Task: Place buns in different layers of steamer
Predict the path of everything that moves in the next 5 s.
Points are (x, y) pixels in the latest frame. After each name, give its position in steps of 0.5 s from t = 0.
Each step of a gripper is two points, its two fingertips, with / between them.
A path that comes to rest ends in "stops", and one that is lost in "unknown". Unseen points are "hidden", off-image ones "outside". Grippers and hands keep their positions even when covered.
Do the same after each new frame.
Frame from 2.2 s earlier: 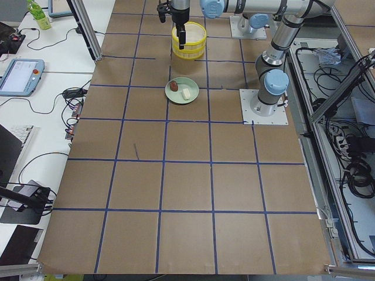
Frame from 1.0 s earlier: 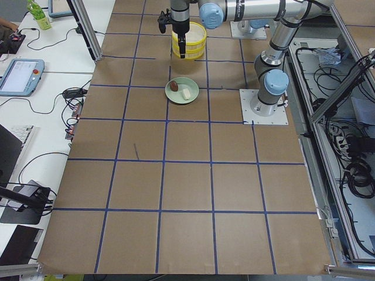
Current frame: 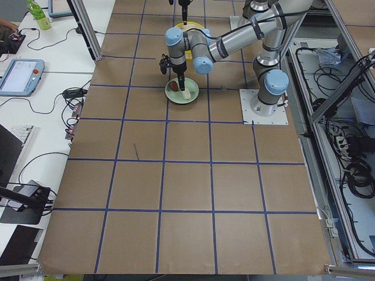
white bun: (186, 94) (186, 93) (186, 93) (186, 93) (183, 75) (180, 56) (179, 47) (180, 43) (179, 45) stops
yellow steamer layer: (189, 35) (188, 34) (187, 32) (185, 31) (183, 22) (180, 11) (179, 7) stops
robot's left gripper: (183, 89)/(183, 78) (183, 96)/(182, 84) (186, 98)/(185, 88) (184, 94)/(184, 91) (180, 82)/(179, 81) (177, 60)/(176, 59) (180, 41)/(179, 40) (180, 41)/(179, 40) (180, 44)/(177, 36) (176, 48)/(172, 37) (178, 46)/(174, 35)
robot's right gripper: (186, 24)/(187, 16) (187, 28)/(188, 21) (187, 25)/(187, 25) (186, 21)/(187, 20) (184, 4)/(184, 3) outside stops

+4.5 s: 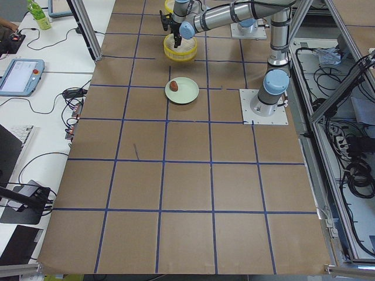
brown bun: (174, 86) (174, 86) (174, 86) (174, 86) (174, 86) (174, 86) (174, 85) (174, 83) (173, 82) (174, 71) (175, 54)
yellow steamer layer: (179, 6) (178, 8) (178, 15) (179, 25) (179, 32) (180, 34) (181, 35) (183, 36) stops
robot's left gripper: (176, 48)/(172, 37) (178, 46)/(174, 35) (167, 57)/(165, 46) (164, 78)/(163, 66) (172, 87)/(171, 75) (175, 87)/(172, 75) (176, 88)/(173, 77) (177, 89)/(175, 80) (177, 85)/(177, 83) (176, 74)/(176, 73) (176, 54)/(175, 53)
robot's right gripper: outside (184, 0)/outside (179, 6)/(180, 5) (178, 18)/(178, 17) (179, 24)/(179, 23) (180, 27)/(180, 26) (181, 26)/(181, 25) (184, 26)/(184, 25) (185, 26)/(185, 25) (183, 25)/(182, 19) (179, 1)/outside

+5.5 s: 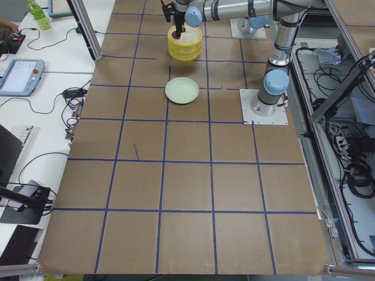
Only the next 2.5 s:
brown bun: (176, 35) (181, 40) stops
robot's left gripper: (180, 32)/(179, 31) (181, 35)/(179, 30) (177, 35)/(174, 23) (173, 43)/(173, 31) (178, 46)/(178, 33) (183, 46)/(183, 33)

